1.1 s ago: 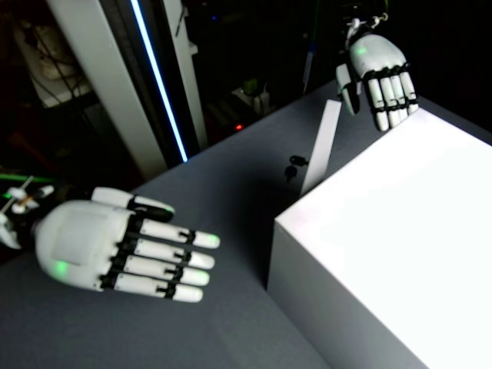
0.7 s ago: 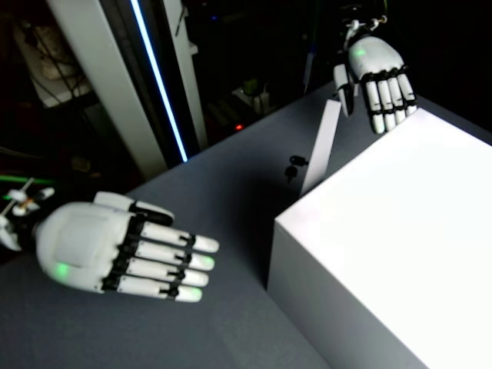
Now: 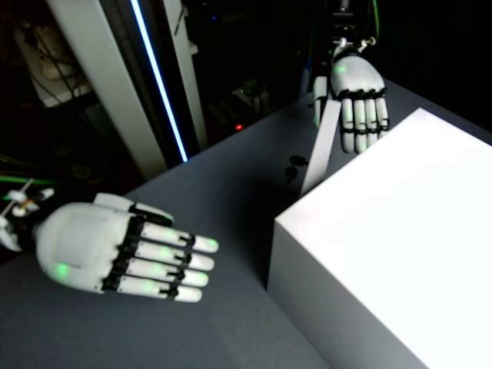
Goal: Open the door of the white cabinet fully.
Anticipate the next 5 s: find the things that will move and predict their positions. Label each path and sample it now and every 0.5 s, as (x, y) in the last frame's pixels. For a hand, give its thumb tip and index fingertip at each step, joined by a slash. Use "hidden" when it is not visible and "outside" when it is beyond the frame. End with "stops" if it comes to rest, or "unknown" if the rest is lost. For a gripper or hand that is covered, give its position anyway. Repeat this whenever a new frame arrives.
white cabinet door: (312, 178) (312, 178) (306, 178) (279, 178) (271, 181) (241, 194) (226, 203) (222, 205) stops
right robot hand: (318, 128)/(348, 152) (314, 135)/(342, 158) (304, 136)/(327, 160) (286, 141)/(294, 167) (271, 148)/(275, 171) (254, 156)/(251, 175) (240, 159)/(233, 181) (230, 163)/(222, 185) (230, 163)/(221, 185) (265, 150)/(267, 175) (321, 131)/(348, 151)

